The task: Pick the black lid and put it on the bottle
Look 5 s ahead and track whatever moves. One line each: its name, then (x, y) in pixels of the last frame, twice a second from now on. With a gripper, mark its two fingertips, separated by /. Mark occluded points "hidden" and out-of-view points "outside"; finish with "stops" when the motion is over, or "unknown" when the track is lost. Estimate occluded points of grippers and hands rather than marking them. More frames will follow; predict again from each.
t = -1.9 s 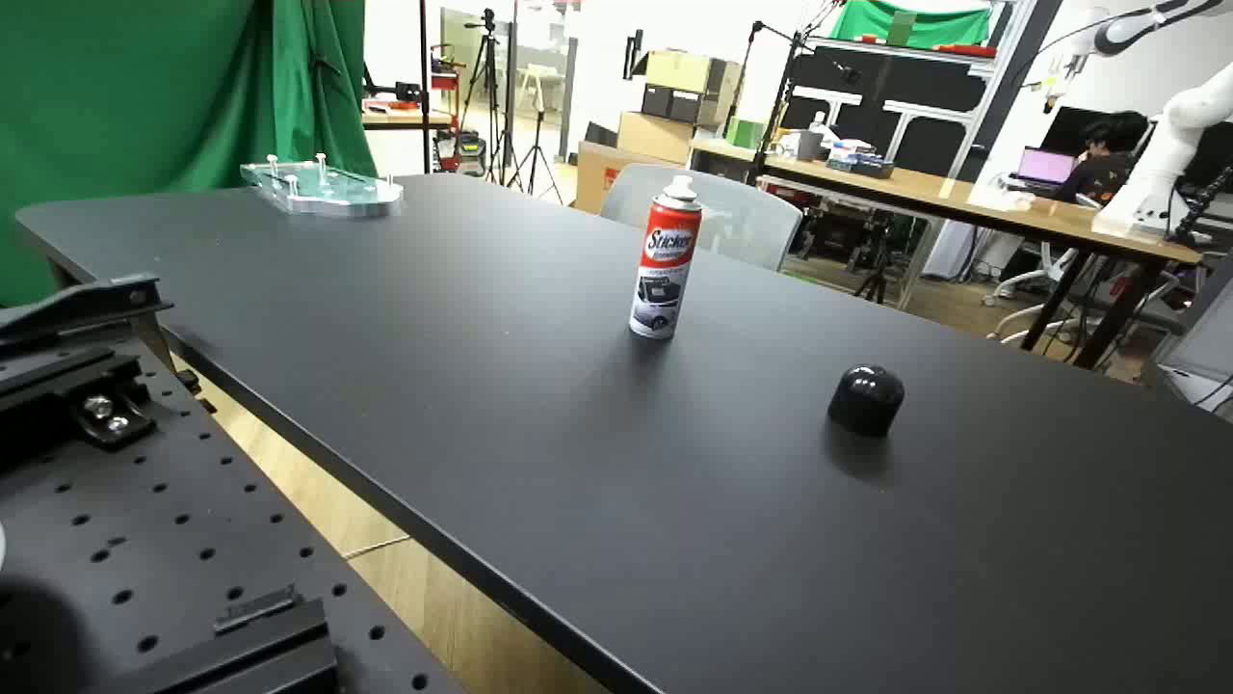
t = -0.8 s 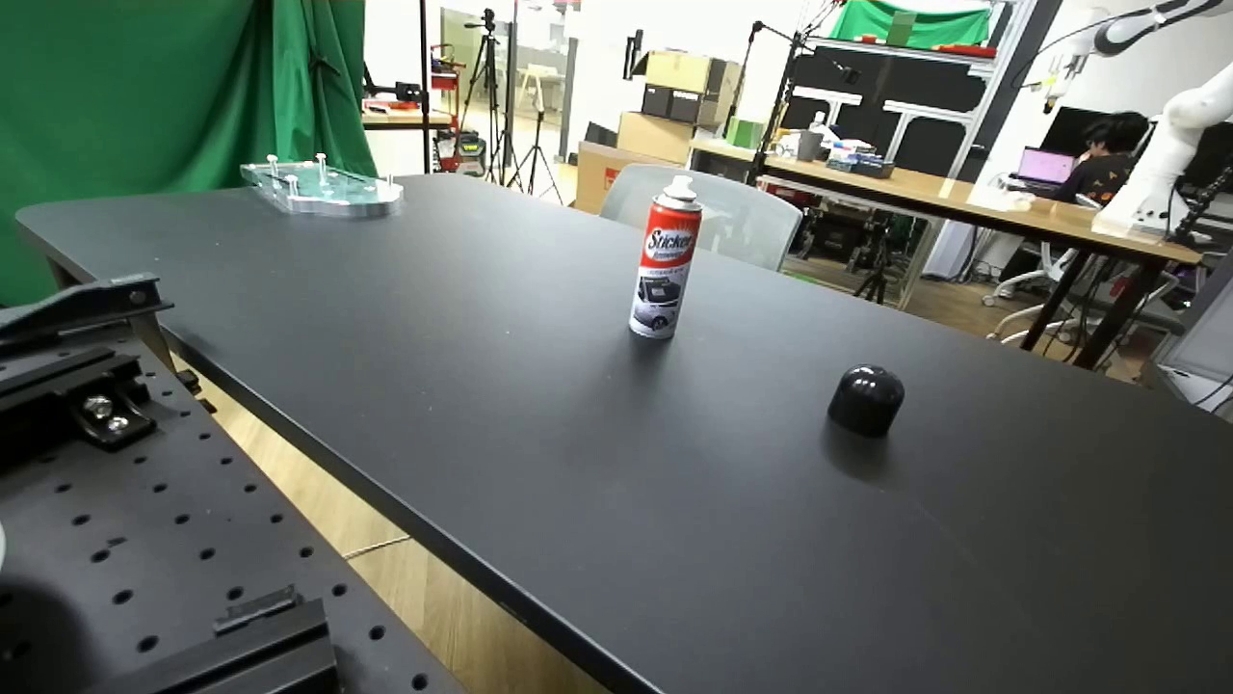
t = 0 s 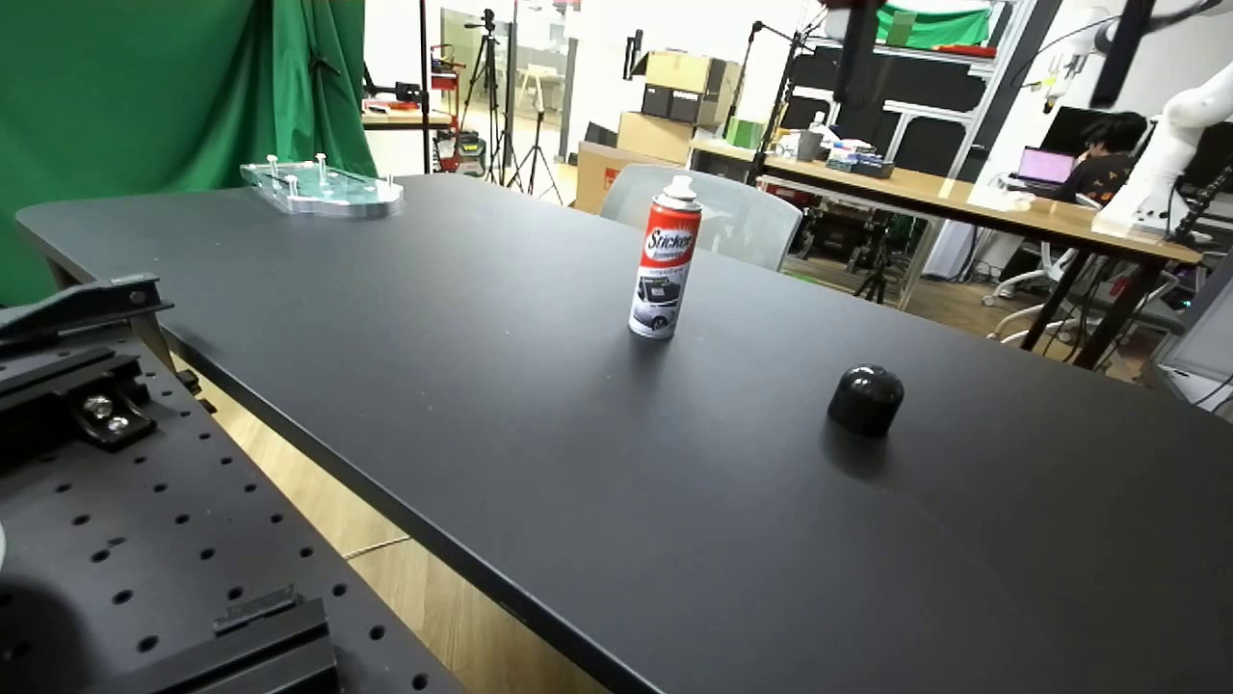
black plastic lid: (867, 401) (867, 401) (867, 401) (867, 401) (867, 401) (867, 401) (868, 401) (872, 401) (882, 302) (829, 202) (739, 161)
gripper: (1094, 104)/(859, 106) (1074, 213)/(880, 205) (994, 272)/(833, 232) (1016, 376)/(869, 320) (1003, 402)/(874, 351) (959, 405)/(848, 360) (942, 413)/(842, 371) (909, 409)/(850, 384) (931, 321)/(869, 301) (868, 191)/(809, 177) (756, 163)/(706, 151)

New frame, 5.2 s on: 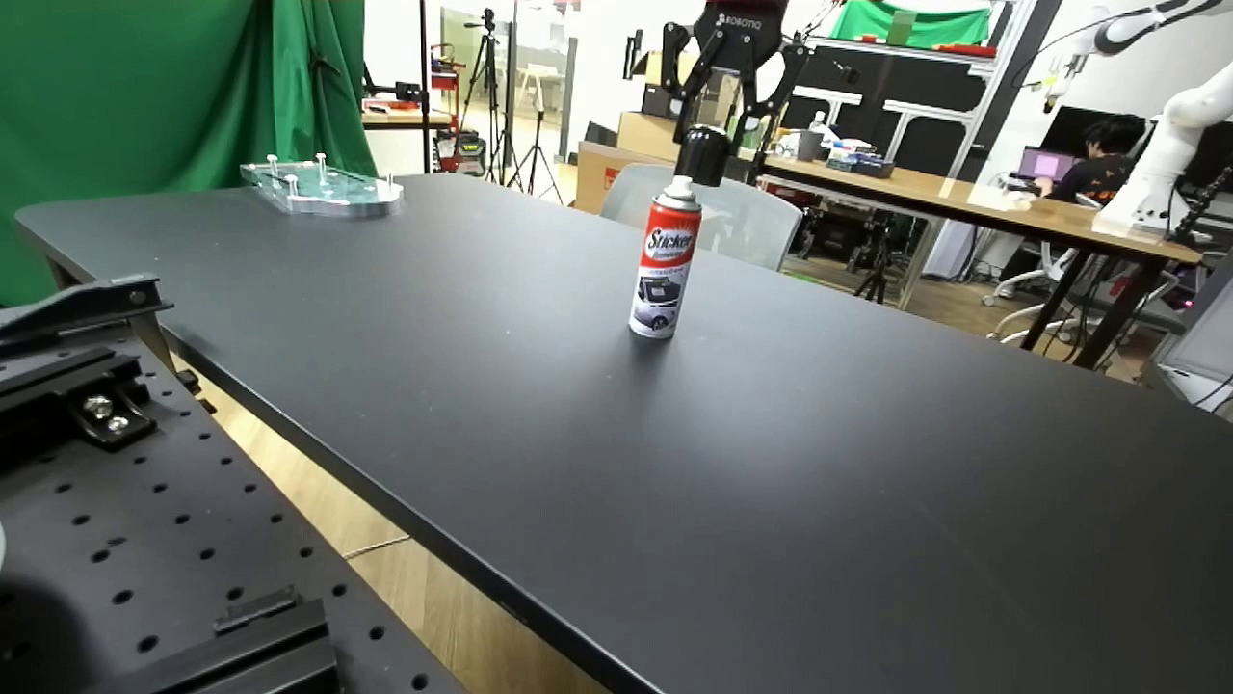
black plastic lid: (703, 156) (712, 158) (723, 151) (726, 130) (705, 141) (689, 172) stops
gripper: (730, 159)/(682, 147) (723, 157)/(675, 146) (758, 151)/(705, 144) (758, 126)/(703, 120) (732, 142)/(678, 132) (718, 170)/(665, 161) stops

